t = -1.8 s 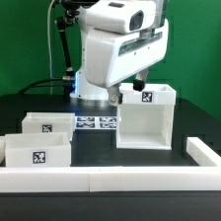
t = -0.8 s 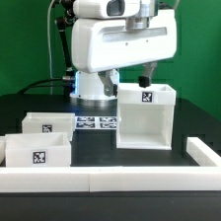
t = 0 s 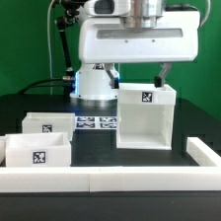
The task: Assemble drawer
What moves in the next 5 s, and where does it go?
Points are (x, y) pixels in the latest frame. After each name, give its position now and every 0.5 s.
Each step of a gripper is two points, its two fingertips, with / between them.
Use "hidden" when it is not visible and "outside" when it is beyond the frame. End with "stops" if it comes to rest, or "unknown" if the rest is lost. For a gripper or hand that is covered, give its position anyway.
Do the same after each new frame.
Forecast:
white drawer housing: (146, 116) (146, 116) (146, 116) (146, 116) (146, 116) (143, 116) (142, 116) (143, 123) (145, 127) (147, 130) (150, 132)
gripper: (120, 87)/(156, 85) (141, 77)/(174, 77) (144, 78)/(177, 78) (149, 87)/(180, 87) (151, 93)/(182, 92) (162, 93)/(171, 92) (166, 93)/(167, 93) (168, 97)/(170, 96) (177, 105)/(179, 105) (180, 107)/(183, 107) (184, 107)/(187, 107)

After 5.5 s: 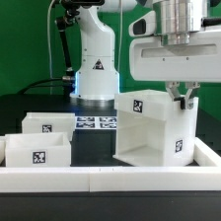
white drawer housing: (156, 130) (166, 130) (175, 132) (183, 137) stops
gripper: (184, 107)/(186, 107) (182, 107)/(184, 107) (187, 111)/(187, 111) (195, 116)/(196, 116) (192, 115)/(201, 119) (177, 96)/(208, 95) (173, 88)/(208, 84) (149, 88)/(190, 82) (133, 90)/(173, 83) (79, 104)/(117, 98) (76, 109)/(114, 102)

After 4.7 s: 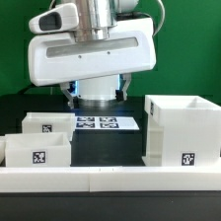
white drawer with knob: (38, 152) (38, 152) (38, 152) (38, 152) (38, 152) (38, 152) (40, 152) (44, 151) (53, 148) (59, 149) (74, 150)
gripper: (79, 106)/(117, 100) (65, 118)/(102, 113) (48, 137)/(84, 132) (45, 139)/(82, 135) (45, 154)/(80, 150) (54, 154)/(76, 151) (64, 153)/(66, 153) (64, 153)/(66, 152) (73, 145)/(75, 144) (69, 146)/(70, 145) (78, 149)/(79, 148)

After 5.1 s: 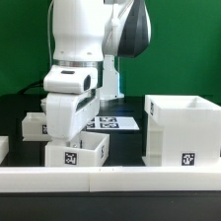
white drawer with knob: (77, 151) (98, 152) (102, 151) (111, 152) (111, 154) (117, 152) (117, 152) (121, 153) (128, 154) (131, 155) (135, 155)
gripper: (77, 149)/(77, 148) (84, 149)/(84, 148) (90, 149)/(90, 148) (100, 149)/(100, 149) (98, 149)/(98, 149) (103, 149)/(103, 148) (104, 150)/(103, 149) (108, 150)/(108, 149) (113, 150)/(112, 149) (115, 151)/(115, 150) (119, 151)/(119, 150)

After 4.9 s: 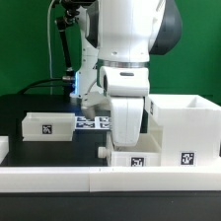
white drawer with knob: (134, 155) (138, 156) (142, 157) (142, 157) (141, 157) (141, 157) (141, 157) (141, 157) (144, 157) (150, 156) (161, 156)
gripper: (118, 151)/(118, 150) (123, 151)/(123, 151) (125, 153)/(125, 152) (127, 152)/(125, 141) (110, 138)/(109, 125) (94, 141)/(92, 127) (85, 151)/(84, 135) (99, 166)/(97, 148) (102, 167)/(100, 148) (125, 163)/(120, 146) (130, 165)/(124, 147)

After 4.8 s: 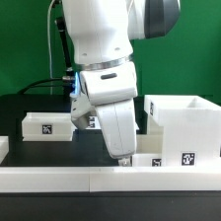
white drawer with knob: (154, 156) (173, 156) stops
gripper: (124, 164)/(119, 147) (143, 163)/(136, 146) (133, 166)/(127, 147) (93, 151)/(96, 135) (78, 136)/(84, 123) (76, 137)/(88, 123) (53, 127)/(78, 117) (49, 120)/(80, 113) (47, 115)/(79, 112) (52, 115)/(82, 114) (52, 118)/(82, 117)

